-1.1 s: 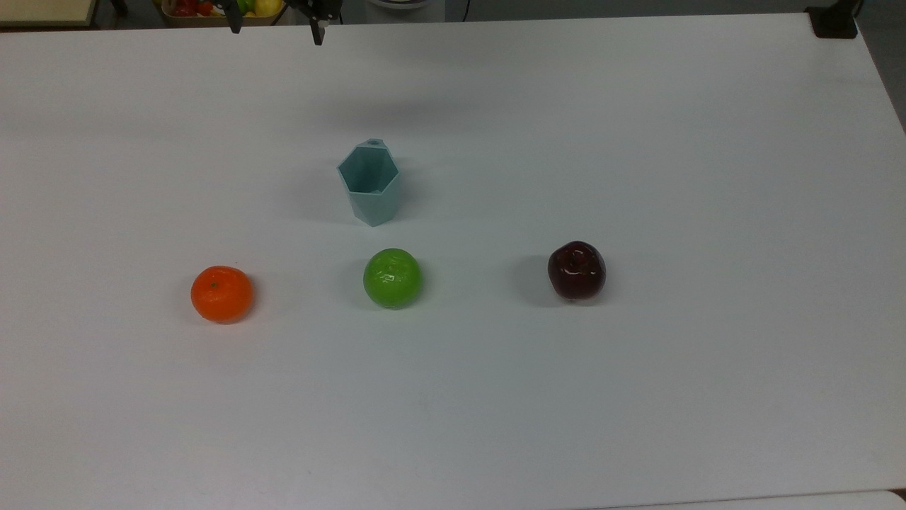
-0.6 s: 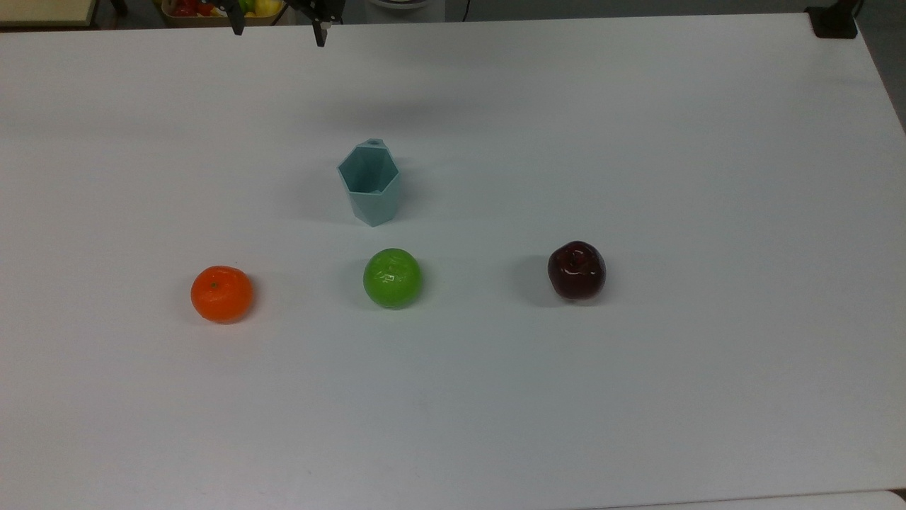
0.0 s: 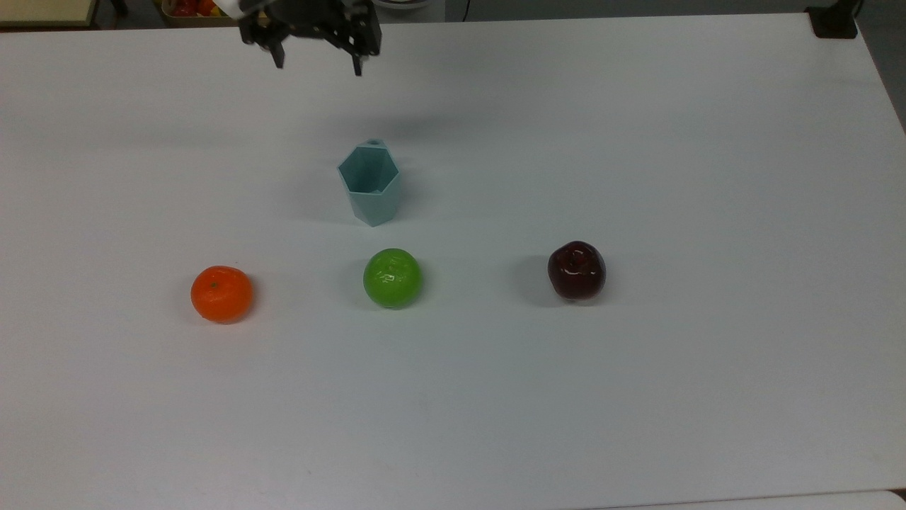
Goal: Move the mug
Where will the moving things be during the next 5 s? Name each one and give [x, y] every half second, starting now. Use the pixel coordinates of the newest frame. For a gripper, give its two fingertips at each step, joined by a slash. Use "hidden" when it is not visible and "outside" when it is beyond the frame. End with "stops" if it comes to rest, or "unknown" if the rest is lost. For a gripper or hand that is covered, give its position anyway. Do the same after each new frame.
teal hexagonal mug: [371, 183] [371, 183] [371, 183] [374, 184] [380, 190] [369, 188] [319, 193] [297, 229] [295, 251] [296, 259] [296, 259]
gripper: [290, 67]/[359, 73] [341, 118]/[404, 119] [360, 143]/[412, 142] [375, 150]/[398, 150] [380, 152]/[394, 151] [371, 149]/[386, 149] [333, 138]/[349, 139] [305, 193]/[320, 195] [312, 207]/[326, 209] [309, 217]/[327, 219] [280, 201]/[342, 210]

